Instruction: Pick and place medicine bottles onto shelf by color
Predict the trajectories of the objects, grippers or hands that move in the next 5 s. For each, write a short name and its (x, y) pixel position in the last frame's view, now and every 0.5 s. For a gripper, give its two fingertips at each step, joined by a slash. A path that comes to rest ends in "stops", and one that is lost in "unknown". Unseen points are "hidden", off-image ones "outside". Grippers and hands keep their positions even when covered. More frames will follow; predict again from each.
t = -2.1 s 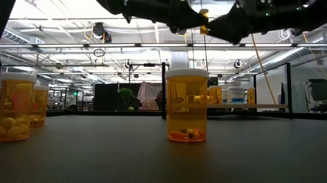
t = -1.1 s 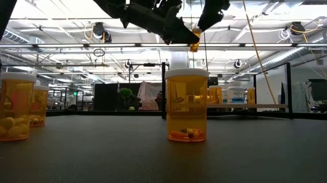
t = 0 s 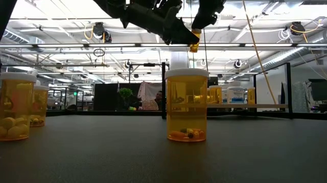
amber pill bottle with white cap: (196, 40) (195, 41) (195, 41) (196, 45) (197, 50) hidden hidden hidden hidden hidden hidden
left gripper: (199, 40)/(197, 42) (199, 41)/(197, 43) (198, 40)/(195, 43) (189, 40)/(184, 46) (164, 45)/(159, 47) (164, 44)/(160, 47) (163, 44)/(160, 47) (164, 43)/(161, 46) (164, 43)/(161, 46) (165, 42)/(162, 45) (165, 38)/(163, 42)
right gripper: (199, 30)/(192, 27) (197, 37)/(192, 35) (197, 37)/(192, 36) (198, 41)/(193, 40) (199, 51)/(195, 50) (199, 73)/(194, 73) (199, 87)/(194, 87) (199, 89)/(194, 89) (201, 89)/(193, 89) (199, 85)/(190, 85) (193, 43)/(188, 38)

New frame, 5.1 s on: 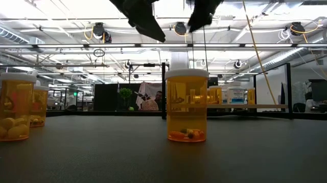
amber pill bottle with round tablets: (16, 106) (16, 106) (16, 106) (16, 106) (16, 106) (16, 106) (19, 94) (26, 64) (103, 21) (164, 1) (182, 1)
left gripper: (165, 38)/(163, 42) (113, 41)/(114, 42) (61, 45)/(66, 43) (19, 50)/(28, 47) (12, 63)/(33, 64) (6, 76)/(39, 82) (5, 70)/(44, 80) (13, 37)/(50, 51) outside outside outside
right gripper: (191, 33)/(188, 26) (202, 29)/(201, 26) (213, 25)/(214, 26) (221, 22)/(225, 25) (221, 22)/(225, 25) (221, 22)/(224, 25) (220, 22)/(223, 25) (218, 21)/(221, 24) (214, 21)/(217, 25) (210, 21)/(213, 24) (207, 18)/(209, 21)

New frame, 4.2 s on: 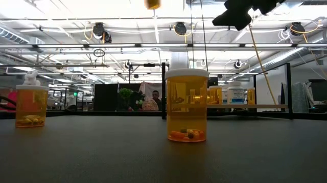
amber pill bottle with round tablets: (153, 1) (171, 1) (189, 1) (207, 1) (207, 1) (205, 0) hidden hidden hidden hidden hidden
right gripper: (213, 22)/(216, 25) (209, 20)/(212, 23) (205, 17)/(208, 21) (201, 15)/(204, 18) (202, 15)/(204, 18) (207, 6)/(209, 10) outside outside outside outside outside

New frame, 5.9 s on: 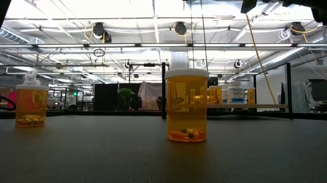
amber pill bottle with round tablets: hidden hidden (223, 15) (222, 35) (224, 41) (223, 45) (222, 46) (222, 104) (247, 118) stops
left gripper: outside outside (228, 11)/(224, 14) (230, 29)/(226, 33) (232, 36)/(227, 39) (231, 40)/(226, 43) (230, 41)/(226, 44) (214, 29)/(206, 37) (202, 38)/(196, 46) (223, 90)/(217, 90) (233, 104)/(226, 104)
right gripper: outside outside (228, 14)/(231, 10) (228, 19)/(233, 10) (227, 23)/(234, 27) (225, 31)/(230, 36) (224, 34)/(229, 37) (220, 41)/(223, 43) (227, 52)/(229, 52) (259, 60)/(260, 36) (267, 68)/(265, 40)

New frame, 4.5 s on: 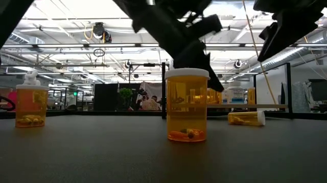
amber pill bottle with round tablets: (247, 118) (247, 118) (247, 118) (242, 111) (214, 87) (191, 67) (206, 63) (210, 59) (211, 57) (213, 54) (215, 50)
left gripper: (223, 90)/(217, 90) (233, 104)/(226, 104) (239, 120)/(234, 118) (236, 116)/(232, 114) (209, 91)/(205, 90) (186, 71)/(183, 70) (201, 68)/(198, 69) (206, 64)/(202, 66) (207, 62)/(204, 63) (208, 60)/(203, 63) (198, 67)/(191, 71)
right gripper: (259, 60)/(260, 36) (267, 68)/(265, 40) (267, 67)/(265, 39) (265, 65)/(263, 37) (250, 51)/(256, 23) (225, 33)/(242, 8) (217, 42)/(224, 27) (219, 57)/(210, 52) (218, 55)/(212, 50) (217, 53)/(215, 46) (219, 49)/(217, 43)

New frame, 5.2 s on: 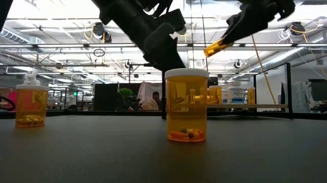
amber pill bottle with round tablets: (219, 46) (214, 55) hidden hidden hidden hidden hidden hidden hidden hidden hidden
left gripper: (187, 73)/(179, 76) (186, 74)/(178, 77) (183, 78)/(174, 81) (179, 82)/(170, 84) (178, 93)/(168, 95) (178, 92)/(168, 94) (178, 91)/(168, 93) (179, 91)/(169, 93) (179, 91)/(169, 93) (181, 65)/(176, 72) (181, 27)/(176, 34)
right gripper: (223, 44)/(221, 38) (215, 53)/(213, 49) (208, 70)/(204, 68) (201, 86)/(195, 86) (196, 89)/(190, 89) (194, 92)/(188, 92) (194, 92)/(187, 92) (195, 93)/(186, 93) (204, 71)/(199, 70) (217, 52)/(220, 36) (230, 56)/(237, 34)

